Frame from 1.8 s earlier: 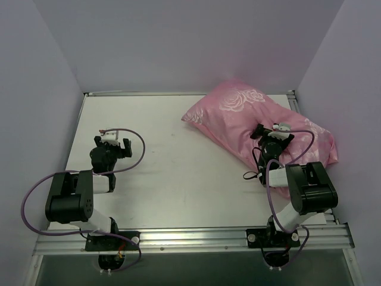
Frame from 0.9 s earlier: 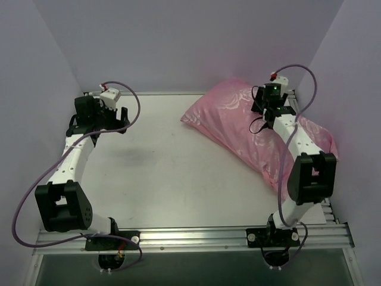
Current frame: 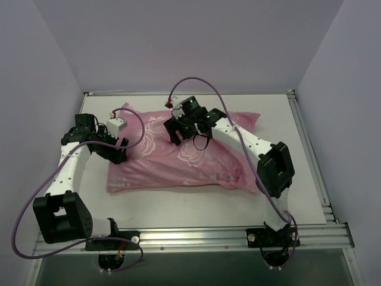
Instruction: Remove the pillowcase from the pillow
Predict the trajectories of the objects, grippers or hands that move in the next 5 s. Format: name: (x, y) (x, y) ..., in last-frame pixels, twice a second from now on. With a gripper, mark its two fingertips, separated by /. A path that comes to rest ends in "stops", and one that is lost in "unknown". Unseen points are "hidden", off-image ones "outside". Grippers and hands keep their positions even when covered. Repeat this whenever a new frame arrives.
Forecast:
pink floral pillowcase: (182, 151) (182, 151) (182, 151) (177, 148) (168, 144) (162, 145) (162, 148) (168, 153) (172, 154) (159, 149) (150, 150)
white pillow: (182, 151) (182, 151) (182, 151) (177, 148) (168, 144) (162, 145) (162, 148) (168, 153) (172, 154) (159, 149) (150, 150)
robot's left gripper: (111, 151)/(126, 160) (100, 179)/(115, 187) (99, 184)/(114, 191) (119, 182)/(119, 182) (82, 127)/(82, 127) (93, 123)/(94, 123) (101, 121)/(109, 121) (101, 105)/(121, 111) (138, 147)/(146, 156) (118, 140)/(118, 140) (116, 127)/(131, 138)
robot's right gripper: (172, 140)/(183, 131) (232, 156)/(255, 156) (239, 183)/(251, 186) (243, 173)/(243, 173) (252, 119)/(252, 119) (215, 106)/(222, 109) (223, 89)/(239, 95) (204, 116)/(221, 115) (219, 121)/(231, 121) (245, 133)/(245, 133) (213, 160)/(213, 160)

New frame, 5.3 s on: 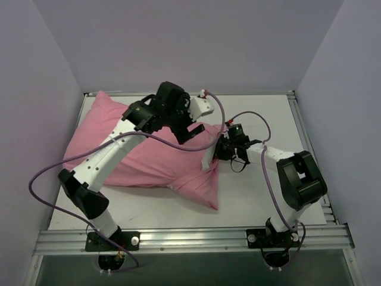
pink floral pillowcase: (144, 151) (141, 151) (141, 149) (138, 149) (138, 150) (142, 148) (137, 146) (132, 145) stops
white pillow: (144, 151) (141, 151) (141, 149) (138, 149) (138, 150) (142, 148) (140, 146) (135, 145) stops
robot's left gripper: (183, 116)/(192, 137) (196, 138)/(200, 144) (191, 133)/(192, 133) (187, 139)/(187, 139) (188, 141)/(188, 141) (180, 135)/(180, 135) (151, 129)/(151, 129) (145, 120)/(157, 132) (198, 120)/(203, 135) (190, 134)/(195, 149) (187, 145)/(187, 145)
robot's right gripper: (209, 156)/(209, 156) (209, 153)/(209, 153) (218, 155)/(218, 155) (216, 138)/(222, 140) (197, 129)/(209, 129) (219, 132)/(219, 132) (210, 133)/(210, 133) (205, 138)/(205, 138) (205, 135)/(205, 135) (205, 134)/(205, 134) (208, 132)/(208, 132)

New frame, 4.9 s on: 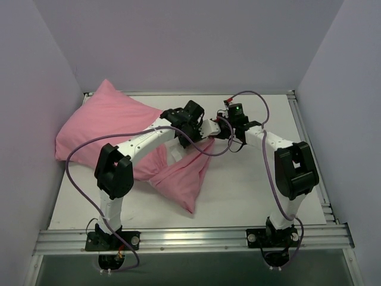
pink floral pillowcase: (132, 145) (131, 143) (130, 137) (133, 134) (132, 129) (122, 127) (120, 130) (123, 133) (123, 133) (120, 130) (120, 121)
white pillow: (136, 145) (136, 142) (134, 135) (136, 131) (136, 126) (128, 122) (125, 124) (130, 128) (130, 128) (128, 126) (128, 115)
robot's left gripper: (188, 144)/(188, 145) (174, 136)/(174, 136) (177, 106)/(177, 106) (182, 103)/(182, 103) (180, 98)/(180, 98) (156, 79)/(156, 79) (151, 81)/(151, 81) (166, 89)/(166, 89) (167, 89)/(167, 89) (161, 89)/(173, 93) (122, 103)/(139, 113)
robot's right gripper: (207, 133)/(207, 133) (210, 135)/(210, 135) (208, 114)/(221, 116) (192, 120)/(203, 124) (190, 126)/(190, 126) (199, 143)/(199, 143) (197, 150)/(197, 150) (186, 126)/(201, 121) (171, 140)/(184, 136) (166, 138)/(166, 138) (156, 111)/(156, 111)

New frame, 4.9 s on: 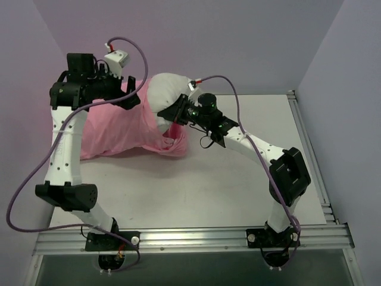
pink floral pillowcase: (120, 122) (114, 117) (113, 121) (113, 128) (115, 135) (121, 137) (114, 135) (112, 137) (108, 147) stops
white pillow: (129, 116) (124, 109) (126, 114) (137, 127) (150, 140) (151, 149) (147, 149) (147, 150) (147, 154) stops
robot's left gripper: (124, 93)/(142, 102) (126, 126)/(141, 134) (127, 131)/(127, 132) (109, 141)/(109, 141) (106, 152)/(108, 153) (134, 117)/(145, 132) (172, 121)/(178, 129) (168, 110)/(168, 110) (128, 115)/(128, 115) (147, 115)/(147, 115) (145, 113)/(152, 117)
robot's right gripper: (157, 115)/(158, 115) (147, 105)/(148, 105) (158, 113)/(158, 113) (182, 133)/(183, 133) (209, 155)/(210, 156) (194, 180)/(195, 180) (194, 182)/(195, 181) (196, 185)/(197, 185) (197, 187)/(197, 186) (199, 122)/(217, 118) (181, 158)/(194, 152)

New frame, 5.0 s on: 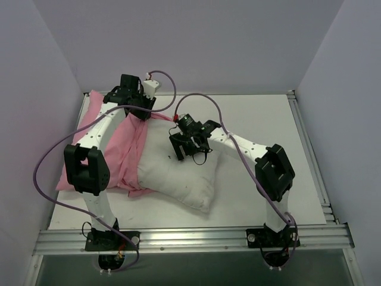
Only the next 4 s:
pink floral pillowcase: (107, 150) (120, 144) (140, 137) (138, 135) (136, 115) (99, 87) (77, 122) (106, 160) (113, 164)
white pillow: (148, 157) (154, 151) (174, 144) (178, 143) (200, 138) (224, 127) (240, 118) (232, 121) (231, 121)
robot's left gripper: (146, 113)/(151, 117) (84, 119)/(104, 124) (87, 174)/(103, 180) (96, 162)/(96, 162) (40, 82)/(41, 82) outside (43, 45)/(43, 45) (116, 122)/(133, 130) (94, 160)/(114, 170)
robot's right gripper: (180, 157)/(194, 151) (192, 149)/(198, 147) (210, 138)/(216, 136) (211, 138)/(216, 136) (230, 137)/(233, 137) (270, 134)/(272, 135) (276, 134)/(278, 135) (265, 125)/(284, 132) (258, 128)/(279, 135)

